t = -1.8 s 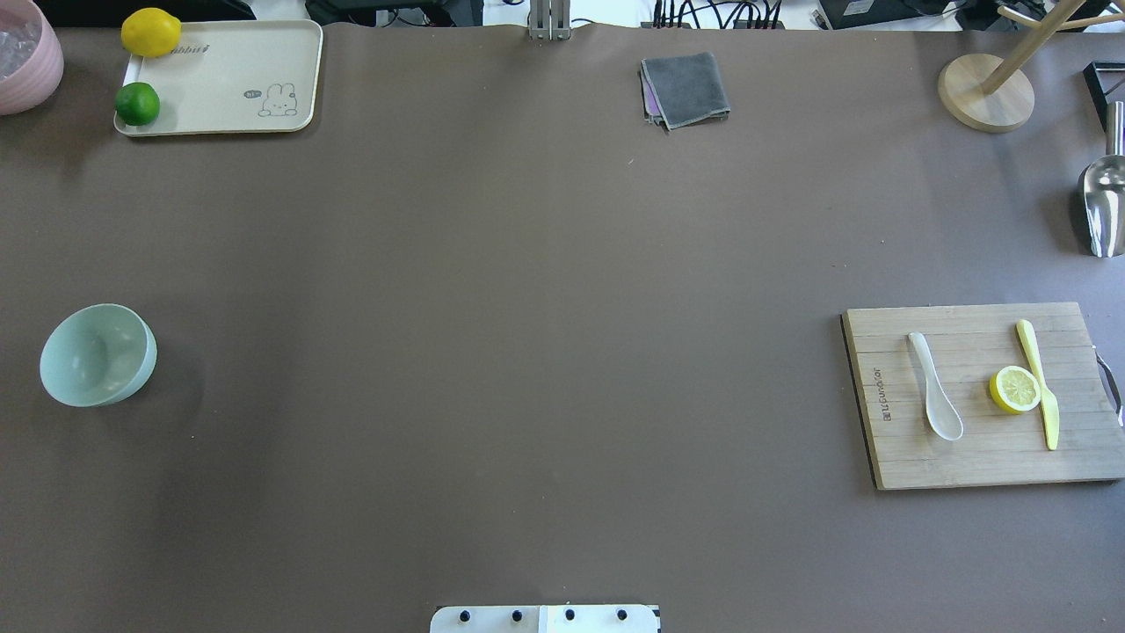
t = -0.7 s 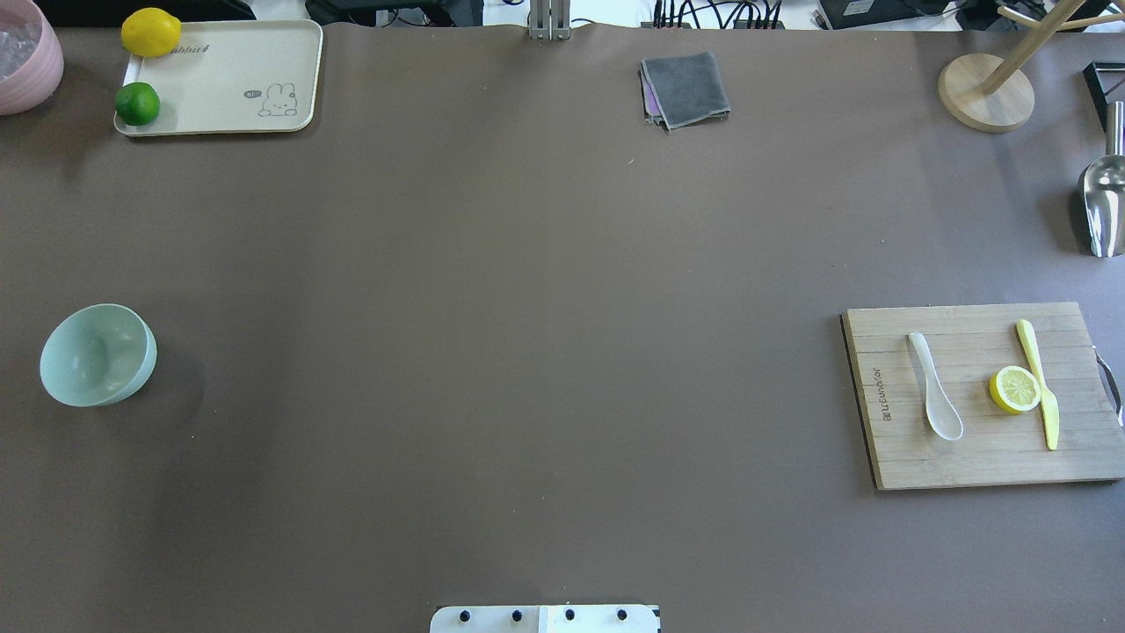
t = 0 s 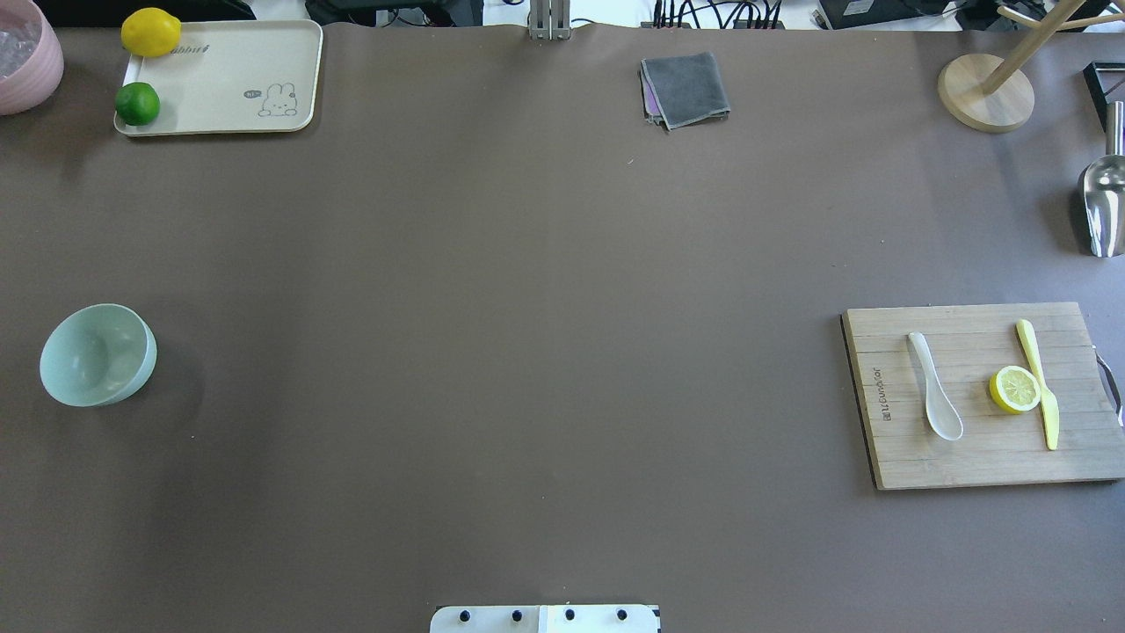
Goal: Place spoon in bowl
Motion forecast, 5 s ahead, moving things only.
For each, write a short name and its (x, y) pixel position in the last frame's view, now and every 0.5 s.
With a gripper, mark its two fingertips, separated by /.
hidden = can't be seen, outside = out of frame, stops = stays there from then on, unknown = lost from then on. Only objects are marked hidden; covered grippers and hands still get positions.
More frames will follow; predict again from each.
robot's left gripper: outside outside outside outside outside outside outside outside/(45, 246) (46, 286)/(96, 290) (53, 312)/(103, 317) (45, 344)/(89, 349)
robot's right gripper: outside outside outside outside outside outside (1090, 227)/outside (1049, 230)/(1100, 221) (1012, 230)/(1063, 222) (989, 230)/(1042, 224) (986, 230)/(1039, 224)

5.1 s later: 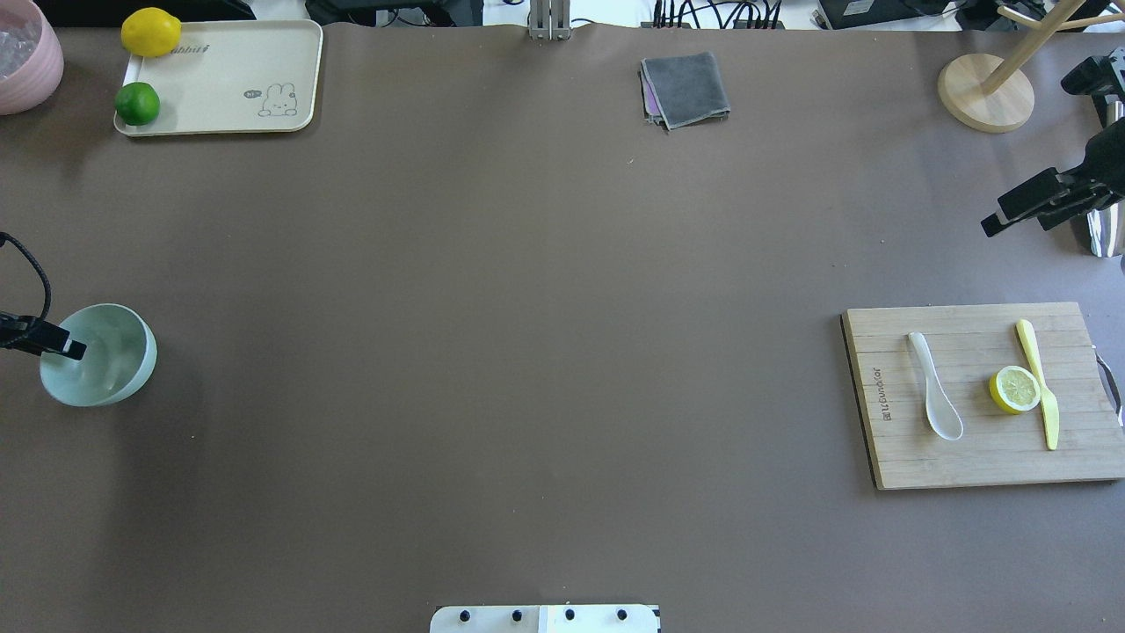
light green bowl: (98, 355) (110, 342) (157, 292) (246, 211) (379, 234) (504, 256) (521, 269) (534, 280) stops
robot's left gripper: (48, 346)/(88, 350) (76, 347)/(78, 347) (125, 298)/(127, 298) (241, 221)/(243, 220) (400, 235)/(402, 234) (478, 281)/(481, 280) (496, 293)/(498, 293) (482, 297)/(518, 287) (454, 274)/(518, 261) (426, 262)/(490, 254) (421, 256)/(485, 248)
robot's right gripper: (986, 230)/(1038, 224) (984, 230)/(1037, 224) (944, 244)/(1000, 239) (927, 264)/(988, 258) (954, 290)/(1017, 288) (963, 306)/(1027, 304) (952, 322)/(1016, 321) (942, 331)/(1006, 331) (922, 346)/(987, 343) (915, 358)/(980, 352) (915, 364)/(965, 358)

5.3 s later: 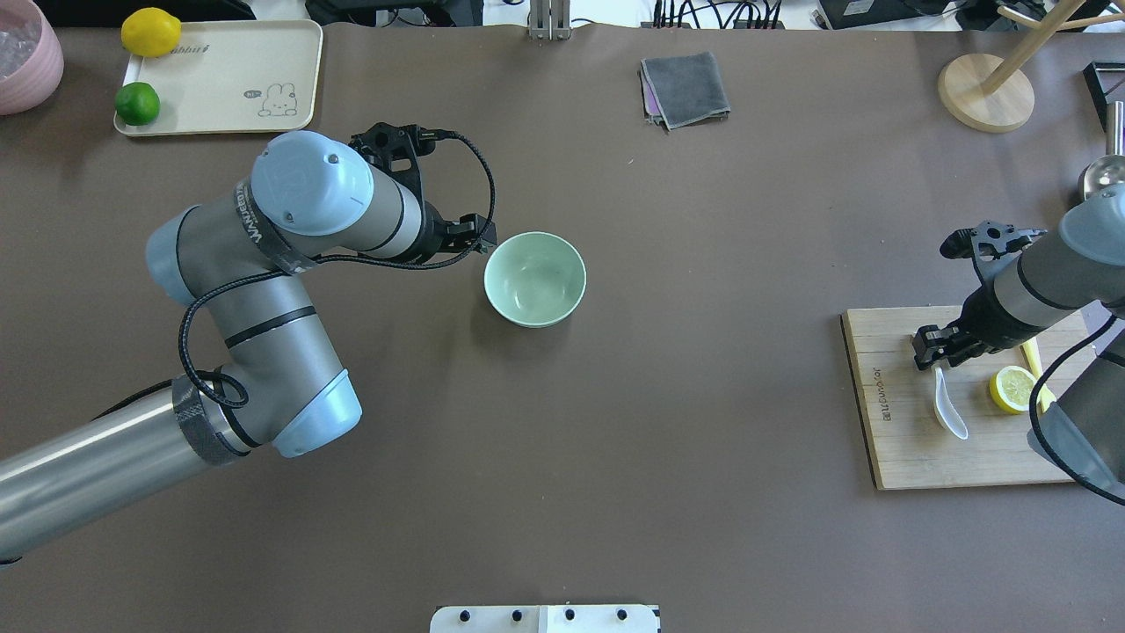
white soup spoon: (944, 389) (942, 389) (940, 390) (938, 390) (937, 390) (937, 390) (937, 389) (914, 359) (891, 329) (811, 308) (716, 288)
robot's left gripper: (420, 255)/(484, 247) (418, 257)/(481, 248) (418, 257)/(482, 249) (418, 257)/(481, 249) (419, 257)/(483, 249) (419, 257)/(483, 249) (418, 256)/(482, 248) (378, 242)/(442, 238) (228, 168)/(295, 173) (88, 105)/(161, 110) outside/(44, 135)
robot's right gripper: (917, 363)/(952, 359) (920, 361)/(934, 360) (920, 362)/(932, 361) (910, 361)/(941, 359) (908, 361)/(945, 359) (906, 365)/(942, 363) (915, 366)/(929, 365) (914, 349)/(926, 348) (879, 308)/(891, 307) (806, 264)/(818, 263) (694, 241)/(706, 240)

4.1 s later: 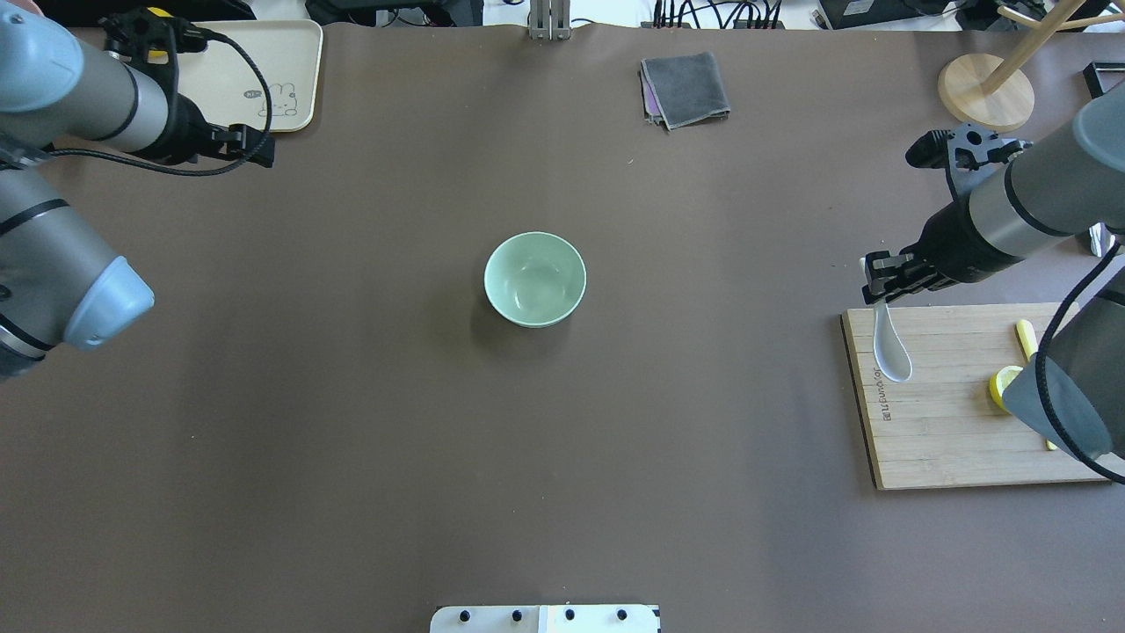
white soup spoon: (886, 324) (792, 304) (698, 284) (603, 264) (541, 237) (533, 247) (533, 261) stops
robot's left gripper: (201, 153)/(269, 158) (66, 102)/(140, 105) outside/(19, 147) outside outside outside outside outside outside outside outside
robot's right gripper: (867, 297)/(879, 296) (786, 257)/(798, 256) (669, 240)/(681, 239) (570, 225)/(583, 224) (522, 207)/(534, 206) (520, 229)/(532, 228) (523, 232)/(540, 231) (496, 216)/(562, 214) (630, 165)/(699, 161) (868, 129)/(934, 123) (1099, 163)/outside

